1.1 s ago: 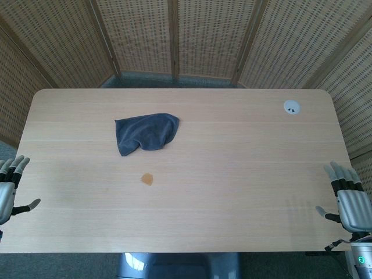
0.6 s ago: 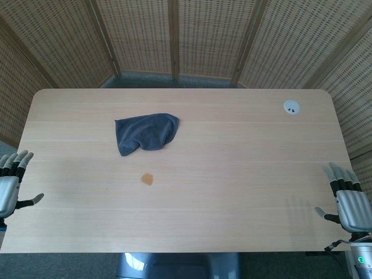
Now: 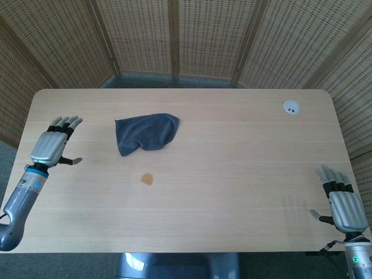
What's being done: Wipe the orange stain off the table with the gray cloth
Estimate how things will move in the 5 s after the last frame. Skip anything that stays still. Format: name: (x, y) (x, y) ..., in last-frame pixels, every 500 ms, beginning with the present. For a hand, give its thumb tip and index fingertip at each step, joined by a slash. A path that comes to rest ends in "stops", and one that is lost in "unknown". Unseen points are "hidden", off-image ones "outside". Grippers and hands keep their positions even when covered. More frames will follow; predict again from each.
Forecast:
gray cloth: (145, 132) (145, 132) (145, 132) (145, 132) (145, 133) (145, 135) (143, 135) (136, 139) (134, 153) (150, 170) (163, 176)
left robot hand: (81, 159)/(82, 119) (111, 148)/(117, 110) (129, 146)/(139, 110) (138, 146)/(147, 114) (140, 148)/(149, 121) (139, 148)/(145, 133) (135, 141)/(139, 126) (128, 143)/(133, 127) (126, 156)/(134, 139) (140, 173)/(151, 158) (154, 181)/(165, 168)
right robot hand: (310, 210)/(317, 170) (310, 210)/(317, 169) (312, 209)/(319, 168) (314, 207)/(322, 166) (315, 206)/(323, 165) (315, 205)/(324, 164) (314, 206)/(322, 164) (311, 207)/(319, 166) (309, 208)/(316, 167) stops

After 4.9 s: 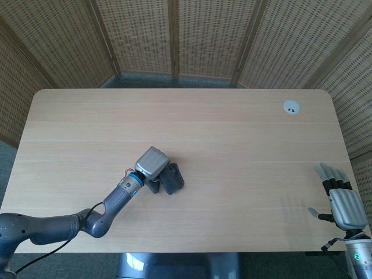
gray cloth: (164, 176) (159, 178) (131, 177) (126, 176) (153, 174) (185, 164) (174, 146) (99, 150) (87, 145) (102, 152) (98, 160)
left robot hand: (156, 180)/(167, 168) (146, 183)/(159, 170) (115, 182)/(127, 169) (111, 181)/(124, 167) (148, 181)/(160, 168) (178, 169)/(188, 154) (162, 148)/(173, 130) (91, 151)/(97, 133) (78, 148)/(81, 130) (90, 147)/(94, 106) (89, 149)/(91, 107)
right robot hand: (308, 208)/(316, 167) (309, 208)/(316, 166) (308, 208)/(314, 167) (306, 209)/(312, 168) (308, 208)/(315, 167) (310, 208)/(317, 166) (309, 209)/(316, 167) (305, 210)/(310, 169) (303, 212)/(307, 170) stops

